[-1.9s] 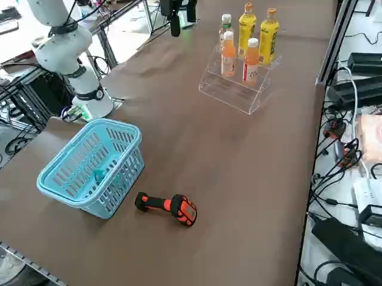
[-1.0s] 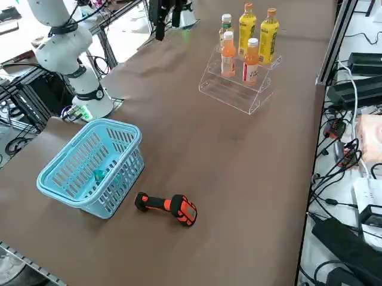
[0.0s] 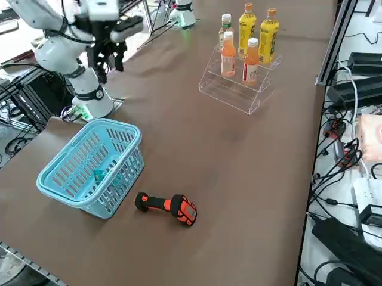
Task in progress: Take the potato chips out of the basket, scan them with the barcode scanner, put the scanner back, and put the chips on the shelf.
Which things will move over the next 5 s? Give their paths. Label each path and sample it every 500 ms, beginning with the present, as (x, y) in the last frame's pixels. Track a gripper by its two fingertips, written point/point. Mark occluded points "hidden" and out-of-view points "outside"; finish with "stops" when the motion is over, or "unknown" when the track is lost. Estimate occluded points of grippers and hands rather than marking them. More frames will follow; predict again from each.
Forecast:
gripper: (103, 84)/(120, 72) (93, 123)/(112, 108) (97, 145)/(115, 130) (94, 161)/(113, 146) (97, 166)/(115, 151) (97, 178)/(115, 163) (95, 183)/(113, 168) (96, 183)/(113, 168) stops

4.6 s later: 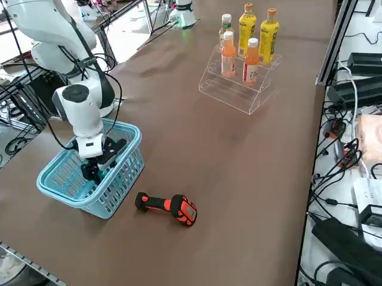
teal potato chip pack: (107, 178) (107, 178) (107, 178) (107, 178) (107, 178) (107, 177) (107, 176) (107, 175) (104, 166) (100, 159) (96, 152)
gripper: (97, 184)/(114, 168) (99, 185)/(114, 169) (100, 185)/(114, 171) (102, 184)/(112, 173) (103, 184)/(112, 175) (103, 183)/(111, 175) (104, 183)/(112, 175) (104, 181)/(111, 174) (99, 173)/(107, 165) (93, 165)/(101, 156) (87, 158)/(96, 149)

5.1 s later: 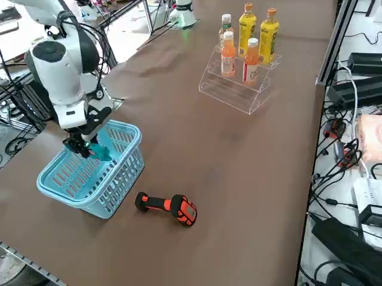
teal potato chip pack: (95, 151) (103, 128) (128, 105) (169, 79) (185, 97) (186, 107) (187, 118) stops
gripper: (86, 156)/(94, 147) (87, 140)/(95, 131) (121, 101)/(127, 94) (162, 85)/(168, 78) (178, 100)/(184, 94) (181, 111)/(186, 105) (182, 121)/(187, 115) (180, 123)/(187, 115) (181, 121)/(190, 110) (181, 119)/(190, 106) (165, 142)/(173, 126)

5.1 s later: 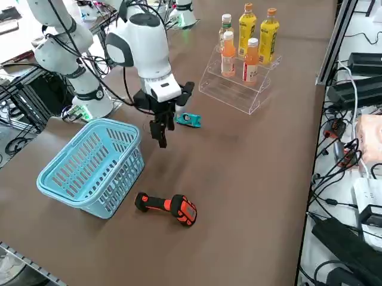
orange and black barcode scanner: (168, 207) (168, 207) (168, 207) (168, 207) (168, 208) (168, 208) (167, 209) (168, 207) (174, 192) (182, 172) (187, 152)
gripper: (163, 147)/(172, 130) (156, 171)/(164, 152) (151, 197)/(158, 175) (155, 213)/(161, 189) (158, 219)/(163, 196) (155, 222)/(161, 198) (157, 218)/(160, 205) (158, 216)/(160, 206) (168, 208)/(169, 198) (176, 184)/(176, 174) (181, 155)/(182, 146)

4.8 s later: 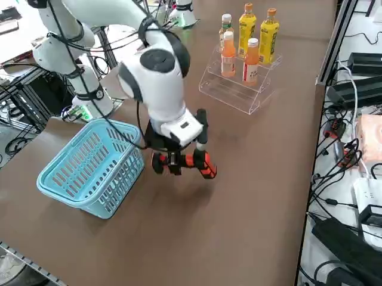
orange and black barcode scanner: (186, 162) (188, 141) (189, 121) (191, 100) (187, 96) (183, 92) (180, 90) (179, 90) (177, 90) (181, 88) (179, 95)
gripper: (178, 173)/(178, 163) (185, 138)/(188, 130) (191, 116)/(195, 111) (182, 104)/(187, 100) (175, 97)/(181, 93) (174, 94)/(179, 91) (170, 93)/(175, 90) (168, 92)/(174, 89) (169, 93)/(174, 91) (171, 93)/(176, 91) (174, 96)/(179, 92)

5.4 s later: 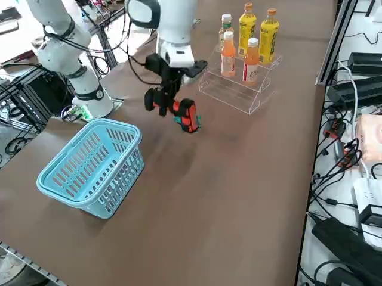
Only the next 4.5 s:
orange and black barcode scanner: (174, 109) (163, 141) (158, 168) (156, 190) (157, 198) (158, 207) stops
gripper: (163, 116)/(168, 111) (151, 145)/(156, 138) (144, 186)/(149, 176) (145, 198)/(150, 189) (149, 210)/(153, 201) (148, 215)/(153, 202) (147, 217)/(154, 199) (149, 214)/(158, 190) (165, 175)/(172, 151) (184, 141)/(193, 123)

